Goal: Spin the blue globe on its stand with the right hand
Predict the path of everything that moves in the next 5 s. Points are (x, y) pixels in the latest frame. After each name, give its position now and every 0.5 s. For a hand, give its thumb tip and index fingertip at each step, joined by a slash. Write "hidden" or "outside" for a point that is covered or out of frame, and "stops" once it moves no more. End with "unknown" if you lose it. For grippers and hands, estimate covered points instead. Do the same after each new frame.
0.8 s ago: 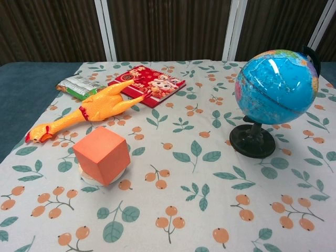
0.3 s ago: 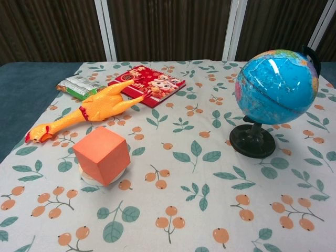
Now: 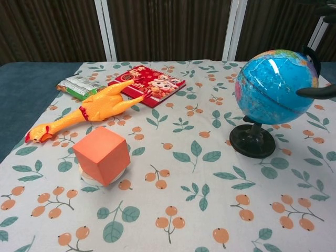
right robot hand: (297, 92)/(301, 2) (284, 88)/(290, 6) (287, 87)/(293, 12) (310, 92)/(316, 21) outside (281, 91)/(278, 13) (281, 91)/(280, 17) (294, 95)/(293, 28) (310, 98)/(309, 33) outside outside

